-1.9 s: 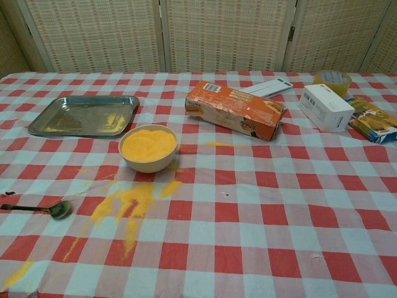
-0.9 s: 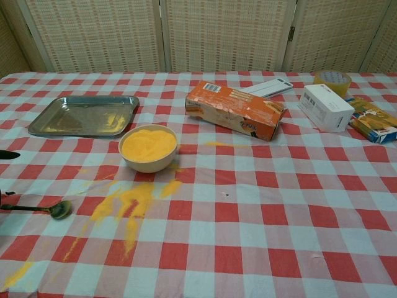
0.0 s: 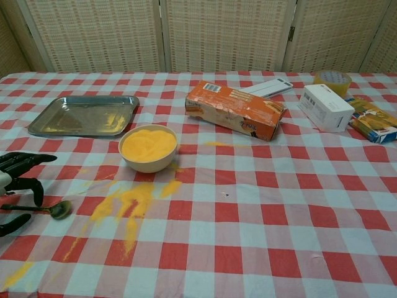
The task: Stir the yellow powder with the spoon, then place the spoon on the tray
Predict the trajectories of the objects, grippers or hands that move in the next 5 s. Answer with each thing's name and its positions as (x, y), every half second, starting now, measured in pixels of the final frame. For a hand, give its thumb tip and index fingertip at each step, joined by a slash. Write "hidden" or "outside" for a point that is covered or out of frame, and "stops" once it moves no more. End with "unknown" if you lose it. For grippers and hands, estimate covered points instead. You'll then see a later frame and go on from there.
dark metal spoon: (40, 209) (40, 209) (36, 209) (28, 199) (41, 167) (97, 142) (126, 133) (133, 140) (136, 139) stops
silver and black robot hand: (29, 216)/(38, 205) (41, 213)/(48, 205) (42, 213)/(46, 206) (35, 204)/(38, 197) (48, 171)/(51, 165) (101, 146)/(104, 141) (128, 136)/(131, 131) (133, 142)/(138, 136) (130, 133)/(135, 127) (115, 118)/(123, 110) (108, 121)/(117, 115)

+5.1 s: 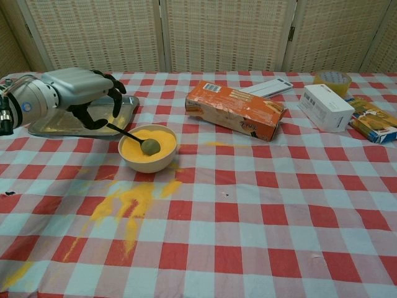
silver and black robot hand: (106, 122)/(115, 116) (99, 127)/(107, 123) (94, 128)/(100, 126) (101, 129)/(109, 126) (102, 131)/(108, 129) (103, 131)/(108, 129) (104, 130)/(108, 128) (105, 129)/(108, 126) (106, 127)/(110, 123) (107, 123)/(110, 119) (104, 125)/(107, 122)

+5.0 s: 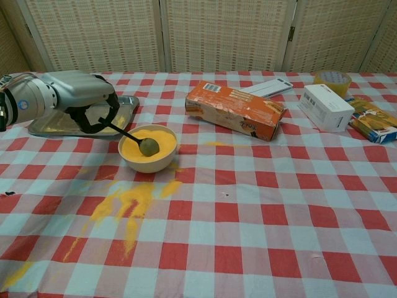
dark metal spoon: (131, 137) (130, 141) (130, 142) (130, 142) (130, 143) (130, 143) (129, 140) (121, 129) (120, 124) (122, 132) (126, 133)
silver and black robot hand: (104, 125)/(107, 122) (100, 130)/(103, 131) (98, 132)/(103, 133) (98, 134)/(101, 135) (97, 135)/(100, 135) (98, 135)/(100, 135) (99, 125)/(104, 126) (91, 105)/(97, 106) (87, 100)/(94, 100) (90, 109)/(96, 108) (94, 111)/(101, 108)

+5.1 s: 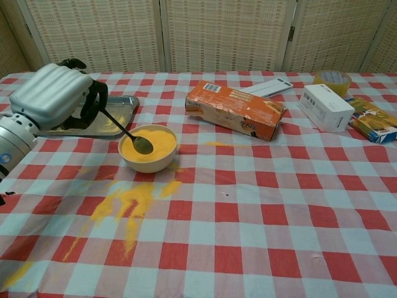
dark metal spoon: (127, 133) (132, 136) (136, 131) (136, 122) (125, 133) (127, 135) (131, 125) (137, 113) (137, 124) (133, 127) (128, 117)
silver and black robot hand: (95, 111)/(102, 108) (102, 116)/(108, 113) (108, 111)/(114, 108) (106, 102)/(112, 99) (94, 111)/(100, 108) (98, 113)/(103, 110) (103, 103)/(109, 100) (108, 93)/(114, 90) (108, 104)/(113, 101) (104, 107)/(109, 105) (100, 98)/(106, 96)

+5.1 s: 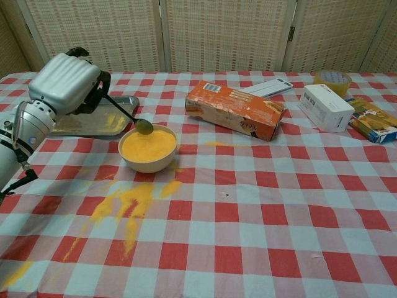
dark metal spoon: (127, 115) (137, 127) (128, 132) (125, 127) (124, 139) (126, 134) (129, 123) (118, 103) (99, 96) (86, 113) (88, 123)
silver and black robot hand: (99, 96)/(105, 94) (107, 112)/(112, 110) (97, 115)/(102, 114) (92, 110)/(98, 109) (94, 121)/(99, 119) (98, 116)/(103, 113) (100, 104)/(106, 102) (88, 85)/(93, 83) (69, 81)/(74, 79) (58, 101)/(62, 98) (59, 108)/(61, 102)

